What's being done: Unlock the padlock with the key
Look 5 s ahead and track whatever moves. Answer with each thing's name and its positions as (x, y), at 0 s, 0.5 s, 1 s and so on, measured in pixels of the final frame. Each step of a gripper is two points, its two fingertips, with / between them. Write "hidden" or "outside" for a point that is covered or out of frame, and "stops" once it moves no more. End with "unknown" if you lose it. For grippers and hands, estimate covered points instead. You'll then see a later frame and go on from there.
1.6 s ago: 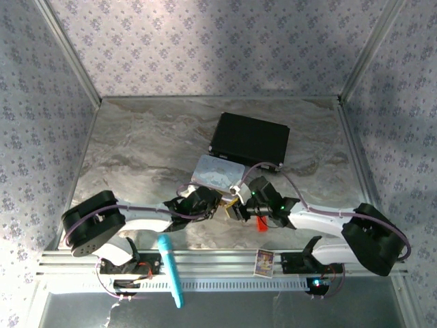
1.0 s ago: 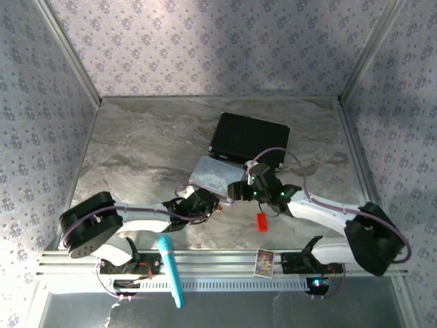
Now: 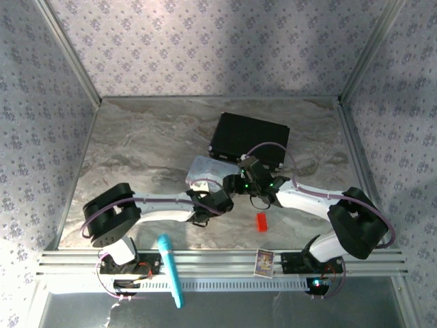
brass padlock with key: hidden hidden (209, 202) (209, 202) hidden hidden (210, 208) hidden hidden hidden (216, 206)
robot's left gripper: (204, 207)/(208, 206) (202, 207)/(207, 207) (207, 213)/(214, 215) (206, 212)/(215, 215) (198, 200)/(224, 205) (171, 188)/(198, 186) (170, 190)/(196, 188) (169, 192)/(195, 190) (169, 194)/(194, 191) (166, 191)/(192, 190) (188, 173)/(207, 186)
robot's right gripper: (227, 183)/(239, 183) (228, 182)/(240, 182) (230, 180)/(241, 181) (230, 179)/(241, 180) (231, 178)/(248, 179) (234, 178)/(256, 177) (212, 206)/(234, 200) (209, 211)/(223, 207) (208, 210)/(217, 207) (214, 211)/(216, 211) (217, 210)/(218, 210)

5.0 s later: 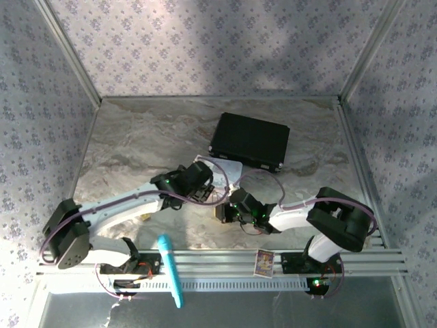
pale blue and pink tin box: (217, 176) (222, 176) (227, 176) (226, 174) (226, 172) (227, 171) (229, 170) stops
brass padlock with key: (216, 206) (224, 207) (231, 208) hidden hidden hidden hidden hidden hidden hidden (254, 192)
robot's left gripper: (187, 173)/(206, 186) (202, 184)/(212, 199) (213, 193)/(218, 202) (214, 191)/(218, 199) (216, 190)/(221, 198) (220, 191)/(225, 198) (222, 190)/(227, 197) (223, 190)/(229, 197) (226, 189)/(231, 196) (221, 184)/(227, 193) (227, 176)/(233, 187)
robot's right gripper: (216, 210)/(218, 210) (221, 209)/(222, 209) (232, 211)/(234, 211) (232, 207)/(233, 208) (232, 200)/(233, 201) (240, 190)/(241, 191) (245, 192)/(247, 193) (247, 191)/(249, 192) (250, 187)/(251, 188) (251, 183)/(252, 185) (252, 190)/(254, 191)

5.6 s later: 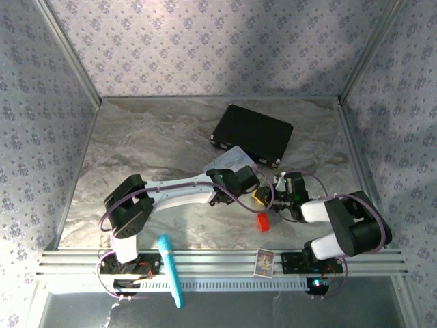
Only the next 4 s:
pale blue and pink tin box: (231, 168) (231, 168) (227, 167) (218, 165) stops
robot's left gripper: (225, 178)/(231, 188) (224, 176)/(231, 188) (209, 173)/(223, 189) (180, 171)/(196, 182) (159, 174)/(184, 180) (111, 174)/(137, 169) (111, 166)/(135, 160) (121, 161)/(144, 157) (121, 161)/(145, 157)
robot's right gripper: (254, 195)/(255, 196) (255, 195)/(261, 199) (259, 198)/(268, 201) (257, 191)/(271, 194) (249, 185)/(265, 188) (283, 157)/(308, 160) (299, 161)/(323, 165) (293, 158)/(316, 160) (292, 158)/(316, 159)

